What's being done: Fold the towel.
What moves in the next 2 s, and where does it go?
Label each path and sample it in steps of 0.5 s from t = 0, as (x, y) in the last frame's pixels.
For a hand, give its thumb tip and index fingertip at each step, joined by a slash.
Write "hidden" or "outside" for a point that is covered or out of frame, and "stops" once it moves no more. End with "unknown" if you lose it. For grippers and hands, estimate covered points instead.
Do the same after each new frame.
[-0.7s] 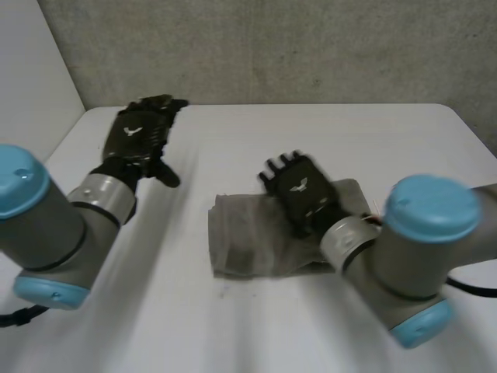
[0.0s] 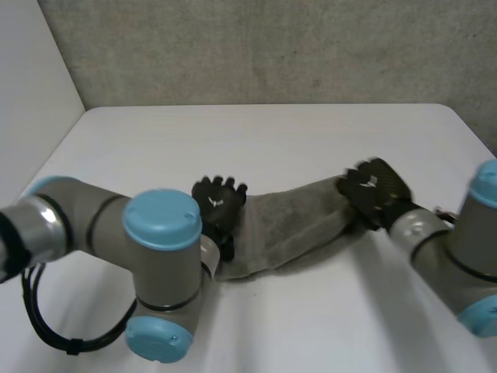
gray towel: (286, 228) (253, 236) (256, 236) (252, 240) (252, 240)
left robot hand: (228, 257)/(243, 186) (137, 180)/(138, 94) (236, 230)/(248, 159) (208, 264)/(213, 195) (126, 104)/(127, 1)
right robot hand: (352, 211)/(339, 184) (200, 280)/(180, 270) (312, 236)/(294, 173) (301, 253)/(276, 197) (427, 85)/(431, 0)

